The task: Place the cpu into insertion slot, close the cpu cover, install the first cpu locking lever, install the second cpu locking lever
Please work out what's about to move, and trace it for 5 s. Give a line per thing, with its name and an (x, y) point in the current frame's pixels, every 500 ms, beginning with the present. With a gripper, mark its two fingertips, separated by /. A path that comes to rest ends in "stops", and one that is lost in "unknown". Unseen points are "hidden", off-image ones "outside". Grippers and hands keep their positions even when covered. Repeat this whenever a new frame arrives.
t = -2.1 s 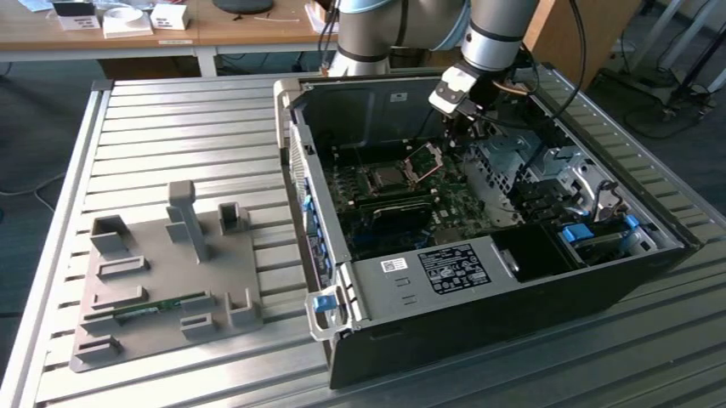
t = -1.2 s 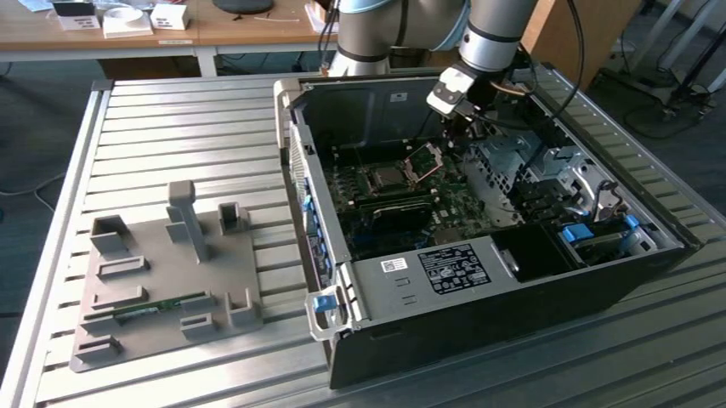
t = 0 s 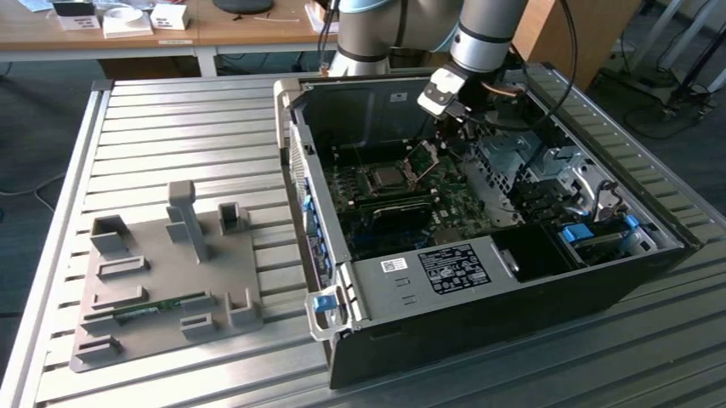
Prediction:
metal CPU socket cover: (421, 162) (419, 161) (416, 161) (413, 160) (410, 160) (403, 165) (390, 177) stops
gripper: (443, 153)/(443, 153) (439, 154)/(439, 154) (434, 155)/(434, 155) (430, 155)/(430, 155) (426, 156)/(426, 156) (421, 157)/(421, 157) (417, 158)/(417, 158) stops

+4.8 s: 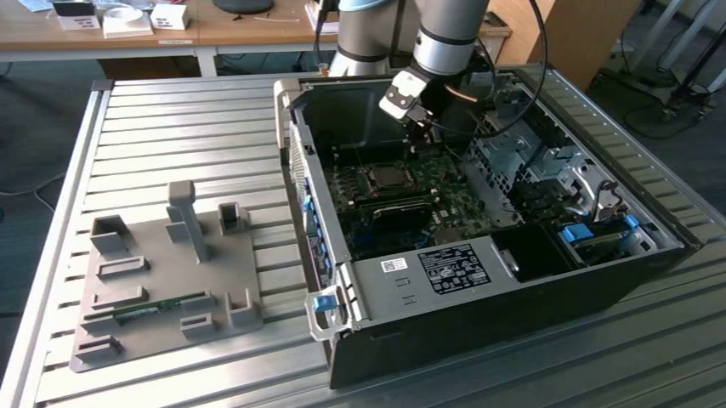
gripper: (415, 158)/(415, 158) (410, 159)/(410, 159) (405, 160)/(405, 160) (402, 161)/(402, 160) (401, 161)/(401, 160) stops

